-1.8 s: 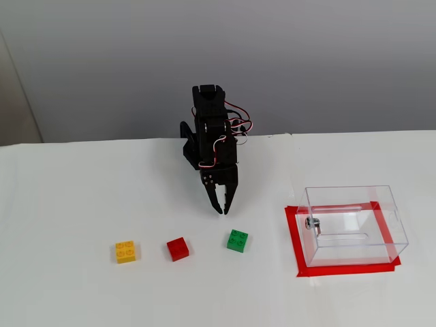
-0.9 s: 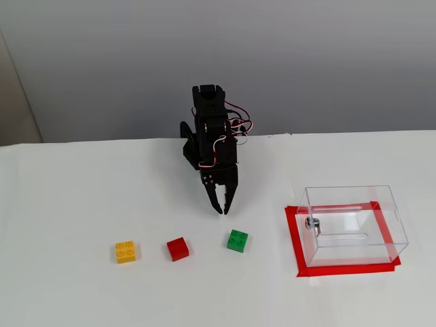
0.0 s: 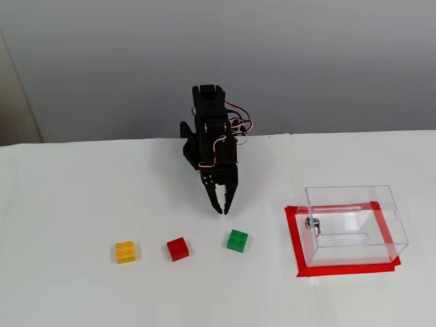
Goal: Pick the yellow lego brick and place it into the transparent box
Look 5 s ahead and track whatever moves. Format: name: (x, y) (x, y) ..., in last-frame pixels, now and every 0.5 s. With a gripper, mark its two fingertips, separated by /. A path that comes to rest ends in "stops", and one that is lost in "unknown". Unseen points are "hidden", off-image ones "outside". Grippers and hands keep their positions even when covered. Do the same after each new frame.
black robot gripper: (221, 214)/(225, 214) (221, 214)/(225, 214) (221, 214)/(225, 214) (228, 207)/(233, 207) (221, 195)/(226, 196) (200, 186)/(205, 187) (164, 187)/(168, 190) (141, 194)/(152, 202) (131, 200)/(152, 215) (136, 213)/(151, 231) (132, 223)/(140, 242)

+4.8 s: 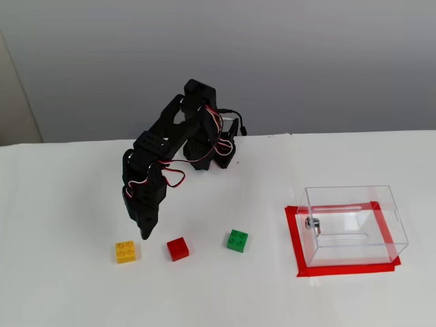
yellow lego brick: (125, 252) (125, 252) (125, 252) (125, 252) (125, 252) (125, 252) (126, 252) (141, 244) (164, 232) (219, 218) (283, 206)
black robot gripper: (135, 221)/(144, 239) (127, 228)/(134, 247) (118, 234)/(124, 255) (117, 238)/(122, 259) (119, 242)/(125, 262) (121, 246)/(127, 263) (122, 248)/(128, 262) (136, 240)/(144, 253) (158, 226)/(172, 241) (209, 216)/(230, 224) (272, 213)/(297, 208)

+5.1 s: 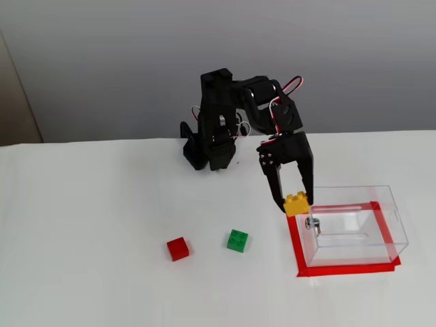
yellow lego brick: (296, 204) (333, 193) (354, 193) (352, 212) (355, 230) (373, 241) stops
black robot gripper: (285, 212)/(311, 204) (321, 203)/(344, 190) (345, 199)/(367, 184) (349, 204)/(373, 188) (353, 209)/(378, 191) (351, 210)/(377, 193) (343, 215)/(366, 200) (320, 216)/(328, 213) (284, 215)/(291, 213) (248, 213)/(253, 214) (225, 211)/(229, 212)

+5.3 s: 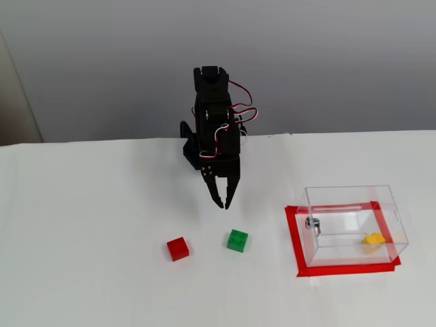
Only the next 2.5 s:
black robot gripper: (222, 208)/(227, 209) (221, 211)/(225, 211) (220, 215)/(224, 215) (217, 216)/(221, 216) stops

